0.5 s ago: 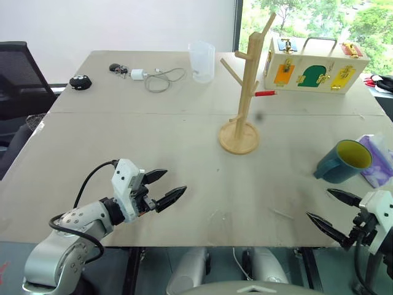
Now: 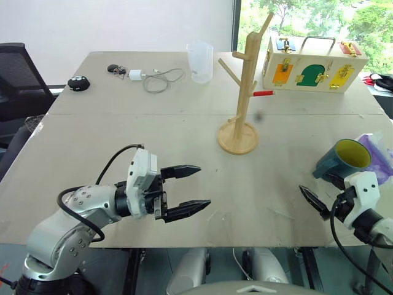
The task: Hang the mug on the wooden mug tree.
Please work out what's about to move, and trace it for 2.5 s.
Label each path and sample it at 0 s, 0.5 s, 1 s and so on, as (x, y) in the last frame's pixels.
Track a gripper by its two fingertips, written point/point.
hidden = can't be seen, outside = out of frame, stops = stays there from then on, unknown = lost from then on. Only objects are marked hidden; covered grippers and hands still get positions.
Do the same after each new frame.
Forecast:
teal mug with yellow interior: (342, 161) (331, 137) (319, 113) (302, 85) (279, 80) (270, 100)
wooden mug tree: (243, 97) (243, 97) (243, 97) (243, 97) (243, 97) (251, 100)
left gripper: (201, 168)/(211, 201) (196, 158)/(208, 190) (191, 148)/(204, 180) (184, 139)/(200, 169) (161, 141)/(179, 170) (160, 138)/(181, 163)
right gripper: (299, 185)/(321, 174) (292, 162)/(314, 151) (286, 140)/(306, 128) (274, 115)/(294, 103) (256, 111)/(274, 98) (251, 117)/(268, 96)

